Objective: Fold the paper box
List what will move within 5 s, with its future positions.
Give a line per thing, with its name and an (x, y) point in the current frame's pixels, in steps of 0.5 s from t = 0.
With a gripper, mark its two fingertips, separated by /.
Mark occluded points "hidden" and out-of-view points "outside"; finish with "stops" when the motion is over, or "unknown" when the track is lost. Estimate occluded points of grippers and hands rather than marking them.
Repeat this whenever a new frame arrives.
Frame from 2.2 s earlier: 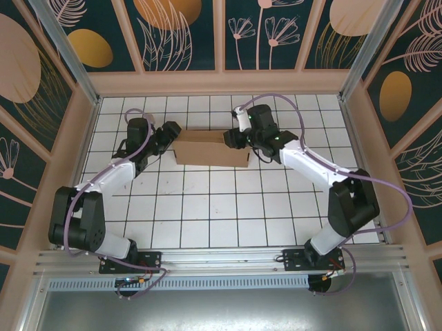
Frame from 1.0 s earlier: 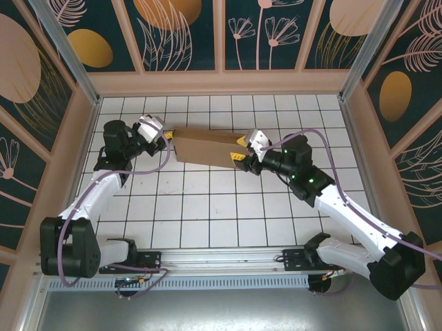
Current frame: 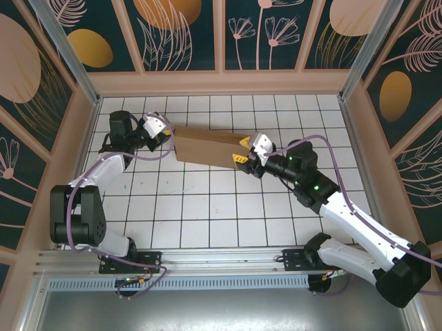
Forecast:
brown cardboard box: (211, 148) (211, 147) (211, 147) (211, 147) (210, 146) (209, 144) (210, 145) (212, 150) (211, 154) (211, 159) (211, 160)
robot's left gripper: (166, 123)/(170, 130) (169, 125)/(170, 126) (168, 128)/(168, 129) (167, 128)/(168, 129) (167, 128)/(168, 128) (170, 128)/(170, 128) (171, 131)/(171, 131) (169, 139)/(169, 139) (170, 143)/(171, 143) (169, 145)/(169, 145) (168, 148)/(168, 148)
robot's right gripper: (233, 155)/(240, 143) (248, 139)/(254, 130) (258, 137)/(263, 125) (254, 139)/(256, 134) (254, 137)/(254, 136) (250, 133)/(250, 133) (251, 130)/(251, 130) (251, 130)/(252, 130) (252, 137)/(252, 137) (252, 143)/(252, 143) (251, 147)/(251, 147)

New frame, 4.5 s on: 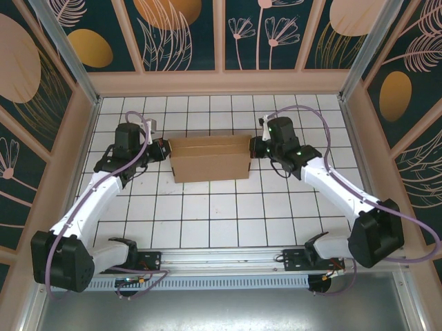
brown cardboard box: (211, 159) (211, 160) (211, 160) (211, 161) (210, 162) (210, 164) (209, 164) (209, 164) (209, 166) stops
robot's left gripper: (169, 145)/(169, 145) (168, 148)/(168, 148) (168, 149)/(168, 148) (167, 149)/(168, 149) (168, 146)/(168, 146) (168, 152)/(168, 152) (166, 152)/(166, 152) (165, 152)/(166, 152) (165, 153)/(166, 153) (166, 158)/(166, 158) (165, 160)/(165, 160)
robot's right gripper: (252, 144)/(252, 144) (251, 147)/(251, 147) (250, 148)/(250, 148) (252, 150)/(252, 150) (252, 152)/(252, 152) (252, 153)/(252, 153) (250, 150)/(250, 150) (249, 150)/(249, 150) (249, 155)/(249, 155) (250, 157)/(250, 157) (246, 158)/(253, 157)

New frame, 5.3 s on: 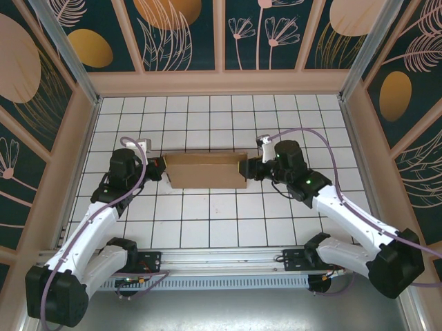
brown cardboard box: (207, 171) (207, 172) (208, 173) (207, 173) (206, 172) (206, 172) (204, 172) (203, 170) (205, 164) (213, 132) (217, 148)
robot's left gripper: (163, 160)/(164, 160) (164, 160)/(164, 160) (165, 162)/(165, 162) (162, 166)/(170, 166) (163, 163)/(171, 162) (159, 157)/(166, 155) (161, 168)/(165, 166) (160, 166)/(165, 163) (163, 155)/(165, 153) (172, 121)/(174, 120) (177, 143)/(180, 141)
robot's right gripper: (238, 164)/(247, 161) (246, 154)/(255, 152) (245, 156)/(251, 155) (245, 159)/(251, 159) (244, 159)/(252, 159) (244, 159)/(251, 158) (242, 160)/(250, 161) (240, 159)/(247, 160) (239, 154)/(245, 155) (247, 121)/(252, 122) (251, 142)/(256, 143)

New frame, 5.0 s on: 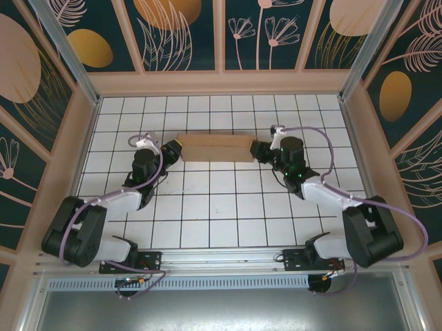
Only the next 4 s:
brown cardboard box: (217, 148) (224, 158) (220, 147) stops
robot's left gripper: (177, 143)/(180, 142) (186, 175)/(191, 172) (192, 166)/(198, 163) (189, 158)/(202, 153) (140, 143)/(166, 142) (117, 154)/(142, 149) (119, 152)/(144, 148) stops
robot's right gripper: (251, 143)/(257, 143) (253, 174)/(263, 175) (251, 157)/(259, 160) (251, 154)/(266, 158) (276, 139)/(301, 136) (297, 155)/(322, 158) (298, 147)/(321, 149) stops

